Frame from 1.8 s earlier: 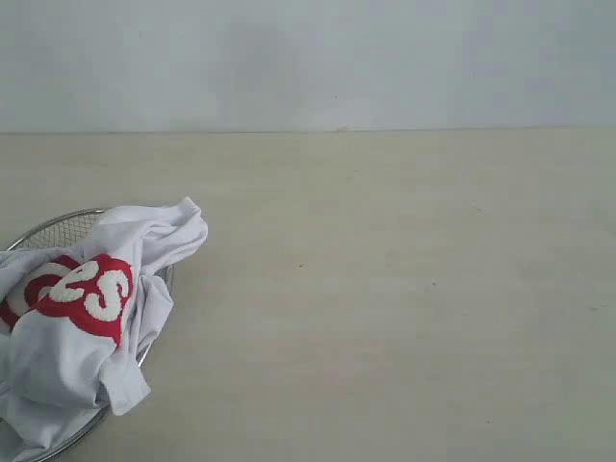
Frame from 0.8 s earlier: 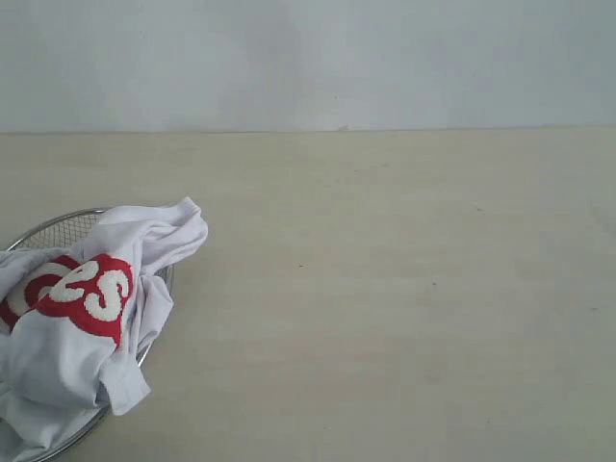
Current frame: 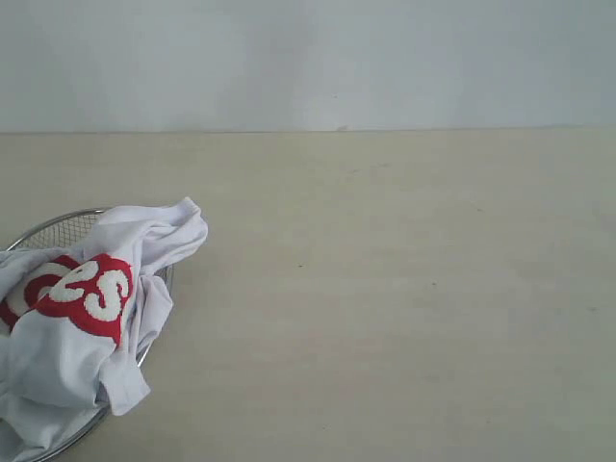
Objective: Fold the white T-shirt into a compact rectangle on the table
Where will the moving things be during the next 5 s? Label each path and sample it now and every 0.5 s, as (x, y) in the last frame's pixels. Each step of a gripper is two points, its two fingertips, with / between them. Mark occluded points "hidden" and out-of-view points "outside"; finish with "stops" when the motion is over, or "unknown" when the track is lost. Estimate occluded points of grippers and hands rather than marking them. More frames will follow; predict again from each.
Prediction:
robot's left gripper: outside (11, 241)/(78, 235) (10, 247)/(74, 247) (2, 237)/(68, 233) outside/(61, 218) outside/(58, 227) outside/(58, 223) outside/(41, 215) outside/(43, 244) outside/(43, 243) outside/(39, 240)
robot's right gripper: outside outside outside outside outside (364, 108)/(364, 108) (344, 190)/(344, 190) (218, 145)/(264, 160) (185, 203)/(229, 217) (166, 230)/(199, 238) (164, 184)/(164, 184)

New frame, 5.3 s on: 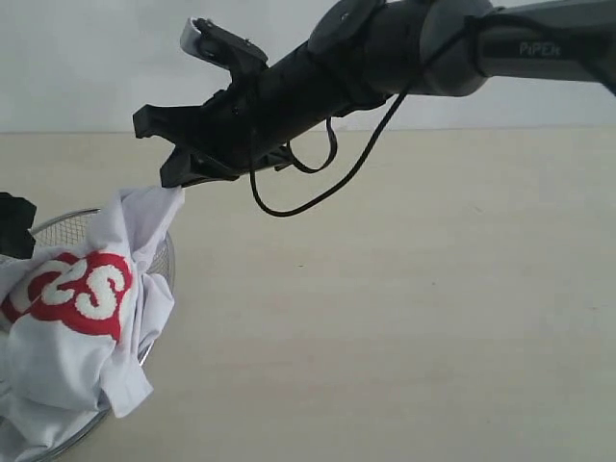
white T-shirt with red lettering: (73, 319) (73, 320) (74, 320) (73, 304) (73, 273) (76, 231) (125, 163) (199, 122) (241, 115) (89, 258) (31, 277)
robot's left gripper: outside/(30, 250) outside/(28, 278) outside/(9, 287) outside outside outside outside outside outside outside outside
robot's right gripper: (165, 176)/(165, 176) (166, 181)/(166, 181) (166, 181)/(166, 181) (161, 161)/(161, 161) (147, 93)/(147, 93) (191, 61)/(191, 61) outside outside outside outside (411, 152)/(411, 152)

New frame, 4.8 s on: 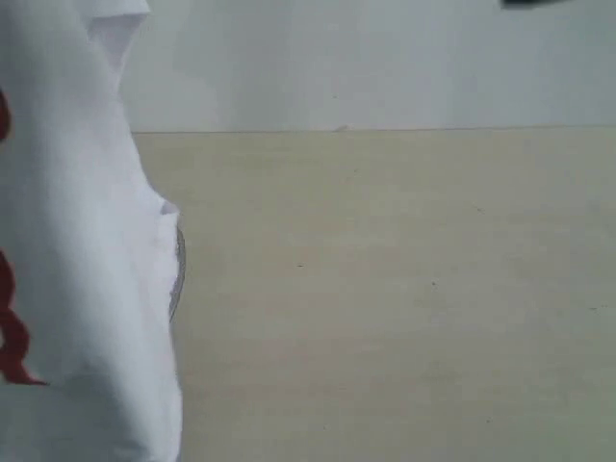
white T-shirt with red lettering: (19, 269) (48, 289) (53, 294) (63, 294) (87, 245) (96, 236) stops
robot's right gripper: (481, 3)/(481, 3) (332, 207)/(368, 207) (260, 235)/(290, 252) (260, 282)/(279, 292) (263, 301)/(282, 308) (239, 274)/(258, 275) (255, 248)/(269, 243) (243, 219)/(257, 212) (227, 236)/(245, 222) (204, 252)/(218, 233) (228, 205)/(228, 205)

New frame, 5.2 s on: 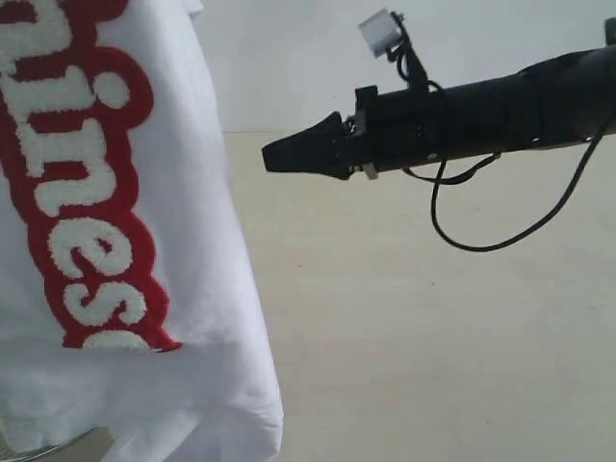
white T-shirt with red lettering: (94, 238) (94, 239) (88, 242) (83, 243) (91, 237) (130, 200) (202, 128) (257, 112) (316, 125) (362, 133) (406, 159)
robot's right gripper: (259, 163)/(259, 162) (266, 159)/(285, 149) (208, 298)/(223, 231) (159, 310)/(181, 226) (176, 274)/(176, 273) (275, 163)/(275, 163) outside outside outside outside outside

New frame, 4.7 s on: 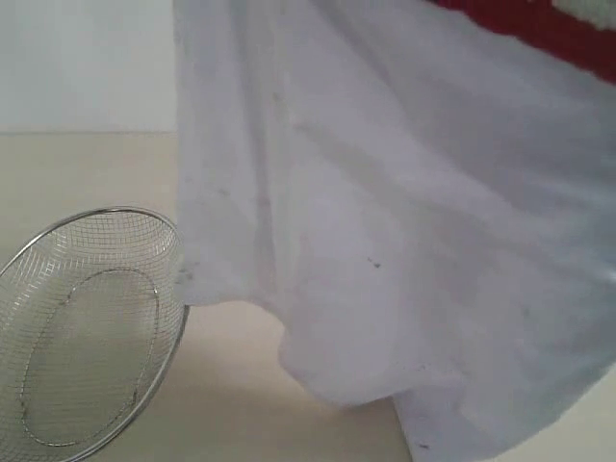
white T-shirt with red lettering: (404, 144) (408, 172) (394, 209) (375, 248) (356, 287) stops
robot's left gripper: outside outside outside outside outside outside outside outside outside outside (51, 254)/(54, 255)
robot's right gripper: outside outside outside outside outside outside (578, 220)/(578, 220) (554, 264)/(554, 264) (529, 265)/(529, 265) (525, 253)/(526, 253) (493, 278)/(493, 278)

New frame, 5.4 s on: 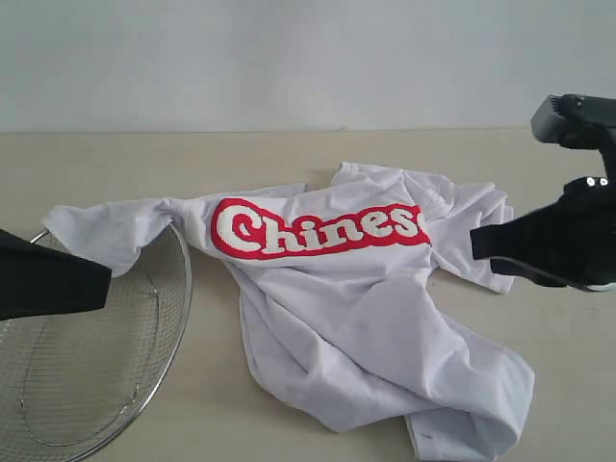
robot's left gripper: (110, 287)/(113, 288) (109, 302)/(111, 303) (109, 293)/(111, 294) (109, 293)/(111, 295) (109, 293)/(111, 295) (119, 253)/(121, 254) (59, 421)/(58, 426) (72, 349)/(74, 350) (16, 318)/(21, 318) (28, 263)/(66, 263) outside
robot's right gripper: (490, 262)/(490, 262) (481, 231)/(481, 231) (464, 262)/(464, 262) (514, 253)/(514, 253) (531, 231)/(531, 231) (533, 148)/(533, 148) (448, 333)/(448, 333) (436, 413)/(436, 413) (433, 395)/(433, 395) (433, 388)/(433, 388) (433, 381)/(433, 381)

